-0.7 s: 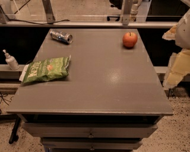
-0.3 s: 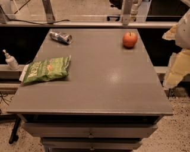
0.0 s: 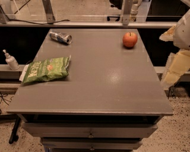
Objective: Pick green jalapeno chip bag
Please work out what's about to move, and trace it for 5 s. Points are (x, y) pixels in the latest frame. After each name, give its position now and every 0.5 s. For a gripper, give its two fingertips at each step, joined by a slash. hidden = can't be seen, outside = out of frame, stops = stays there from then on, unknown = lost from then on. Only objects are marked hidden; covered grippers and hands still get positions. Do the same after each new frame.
green jalapeno chip bag: (46, 70) (46, 70) (46, 70) (46, 70) (46, 70) (46, 70) (46, 70) (46, 70) (46, 70) (47, 67) (48, 61)
robot gripper with yellow fingers: (164, 87)/(160, 38) (142, 82)/(141, 41) (116, 78)/(118, 40) (86, 74)/(92, 39) (73, 73)/(81, 37) (66, 69)/(74, 34) (57, 68)/(64, 36) (51, 71)/(59, 42) (52, 74)/(60, 50) (53, 73)/(59, 55) (53, 64)/(58, 53)

